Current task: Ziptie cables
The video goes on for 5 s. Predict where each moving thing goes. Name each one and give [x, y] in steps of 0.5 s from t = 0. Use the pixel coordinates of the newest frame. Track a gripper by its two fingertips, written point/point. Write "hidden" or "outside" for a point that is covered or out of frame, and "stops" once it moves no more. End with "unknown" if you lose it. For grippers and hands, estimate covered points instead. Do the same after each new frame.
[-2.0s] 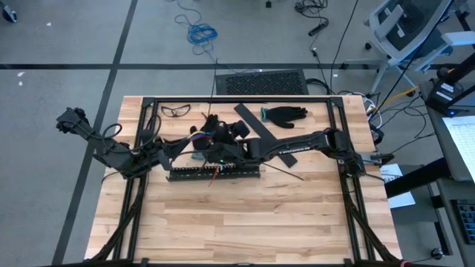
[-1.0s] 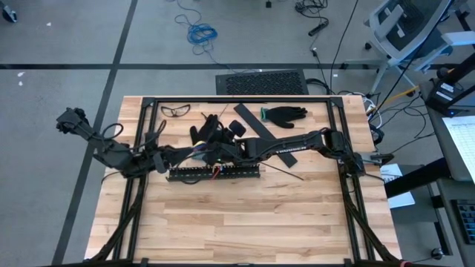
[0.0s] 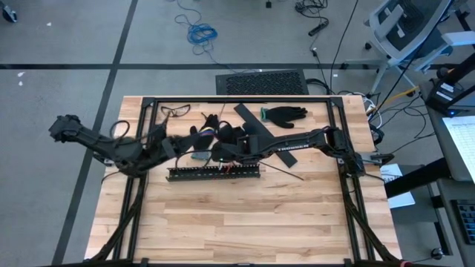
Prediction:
multicolored wire bundle: [219, 141] [230, 138] [233, 147] [235, 155] [238, 163] [238, 168] [238, 172] [235, 171] [232, 171] stops
looped black zip tie: [219, 119] [234, 122] [229, 126] [225, 130] [221, 135] [220, 144] [219, 153] [213, 150] [208, 148] [203, 145] [204, 146]
black zip tie: [281, 171] [281, 171] [281, 171] [281, 171] [282, 171] [288, 173] [293, 176] [291, 177] [289, 178] stops
robot's left gripper: [203, 135]/[203, 135] [219, 130]/[218, 130] [213, 144]/[213, 144] [209, 161]/[210, 161] [202, 169]/[203, 170] [197, 169]/[199, 169] [200, 181]/[201, 182] [196, 179]/[198, 180] [188, 174]/[190, 175] [183, 173]/[188, 176] [176, 170]/[183, 176]
robot's right gripper: [223, 134]/[230, 129] [250, 127]/[258, 124] [260, 127]/[268, 124] [259, 144]/[267, 141] [260, 151]/[268, 147] [261, 152]/[269, 149] [264, 157]/[272, 154] stops

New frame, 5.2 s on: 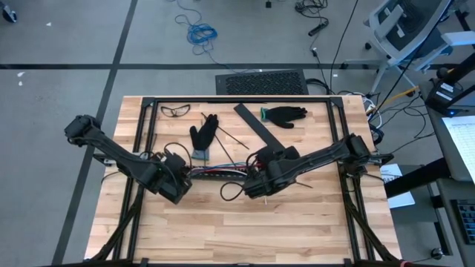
looped black zip tie: [205, 147] [207, 148] [208, 150] [208, 150] [208, 150] [208, 150] [210, 147] [213, 141] stops
robot's left gripper: [179, 166]/[186, 172] [195, 190]/[198, 198] [195, 187]/[199, 195] [194, 187]/[198, 194] [195, 198]/[199, 202] [198, 195]/[198, 195] [190, 178]/[190, 178] [181, 163]/[181, 163] [183, 158]/[183, 158] [186, 171]/[186, 171] [187, 171]/[187, 171]
robot's right gripper: [267, 157]/[275, 153] [267, 154]/[275, 149] [294, 177]/[299, 171] [317, 184]/[322, 178] [314, 189]/[321, 186] [303, 188]/[310, 186] [298, 188]/[305, 185] [296, 186]/[304, 183] [287, 192]/[293, 188] [267, 196]/[272, 190] [255, 173]/[261, 166]

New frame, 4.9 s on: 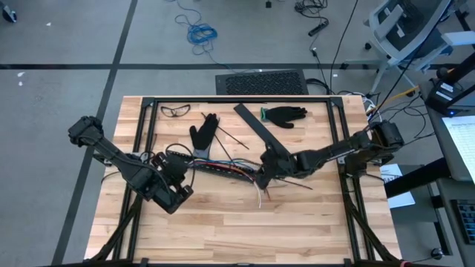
multicolored wire bundle: [229, 168] [229, 168] [229, 168] [229, 168] [230, 168] [230, 168] [230, 167] [230, 166] [231, 168] [232, 177] [237, 196]
black slotted cable duct: [211, 166] [211, 166] [211, 166] [211, 166] [211, 166] [211, 166] [211, 166] [212, 164] [213, 165] [215, 173] [216, 199]
looped black zip tie: [212, 139] [212, 139] [212, 139] [212, 139] [212, 139] [212, 139] [212, 139] [212, 138] [216, 138] [224, 145] [216, 163]
black zip tie: [286, 181] [286, 181] [286, 181] [286, 181] [286, 181] [286, 181] [286, 181] [286, 183] [288, 188] [295, 194] [295, 195]
robot's left gripper: [187, 171]/[187, 171] [187, 171]/[187, 171] [187, 171]/[187, 171] [187, 171]/[187, 171] [187, 171]/[187, 171] [187, 171]/[187, 171] [187, 171]/[187, 171] [187, 171]/[187, 171] [188, 170]/[188, 170] [196, 176]/[196, 176] [208, 190]/[208, 190]
robot's right gripper: [255, 172]/[261, 166] [255, 174]/[261, 167] [254, 173]/[260, 166] [254, 171]/[260, 164] [254, 168]/[257, 164] [254, 169]/[258, 164] [252, 169]/[255, 165] [254, 167]/[256, 164] [255, 166]/[255, 166] [259, 187]/[259, 186] [264, 198]/[264, 197]

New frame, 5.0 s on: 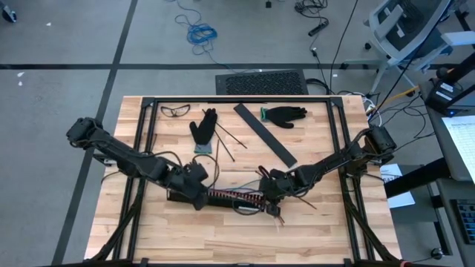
robot's left gripper: [208, 190]/[208, 190] [209, 193]/[209, 193] [217, 209]/[217, 209] [219, 213]/[219, 213] [219, 213]/[219, 213] [219, 213]/[219, 213] [222, 200]/[222, 200] [192, 192]/[192, 192] [185, 194]/[185, 194] [187, 200]/[187, 200] [191, 213]/[191, 213]
robot's right gripper: [264, 198]/[264, 197] [265, 193]/[265, 193] [264, 194]/[265, 190] [263, 196]/[264, 188] [270, 198]/[271, 188] [277, 197]/[278, 187] [285, 186]/[287, 176] [281, 176]/[285, 167] [281, 174]/[285, 165] [279, 174]/[283, 165] [276, 175]/[280, 166]

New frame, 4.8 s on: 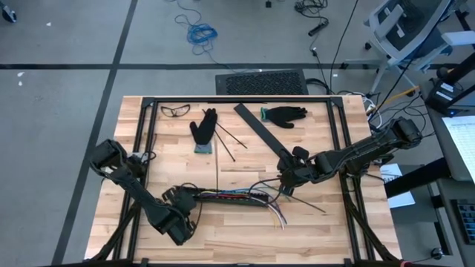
robot's left gripper: [188, 208]/[188, 208] [199, 194]/[199, 194] [213, 195]/[213, 195] [197, 196]/[197, 201] [198, 191]/[199, 194] [198, 193]/[198, 196] [198, 192]/[199, 195] [199, 190]/[199, 193] [200, 189]/[200, 189] stops
robot's right gripper: [278, 174]/[282, 165] [278, 183]/[281, 174] [275, 197]/[279, 189] [275, 203]/[279, 194] [274, 202]/[278, 193] [274, 201]/[278, 192] [274, 201]/[278, 192] [274, 200]/[278, 191] [271, 189]/[276, 181] [268, 201]/[273, 194] [266, 201]/[270, 196]

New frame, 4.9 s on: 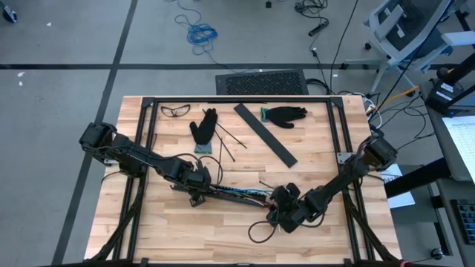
multicolored wire bundle: [240, 196] [239, 194] [238, 193] [237, 192] [236, 191] [233, 191] [232, 192] [232, 194] [232, 196] stops
looped black zip tie: [220, 162] [220, 162] [220, 161] [219, 160] [213, 158] [199, 155] [193, 155] [195, 158] [197, 162] [200, 163] [204, 162]
robot's left gripper: [199, 188]/[199, 188] [200, 188]/[200, 188] [200, 188]/[200, 188] [200, 187]/[200, 187] [193, 183]/[193, 183] [176, 178]/[176, 178] [179, 178]/[179, 178] [183, 178]/[183, 179] [182, 181]/[183, 187] [188, 183]/[190, 193] [187, 179]/[188, 189]
robot's right gripper: [265, 203]/[269, 197] [264, 194]/[268, 189] [264, 188]/[266, 185] [266, 187]/[266, 187] [268, 192]/[268, 192] [269, 195]/[269, 195] [270, 196]/[270, 196] [269, 195]/[269, 195] [268, 199]/[270, 195] [273, 207]/[275, 198] [285, 211]/[286, 202]

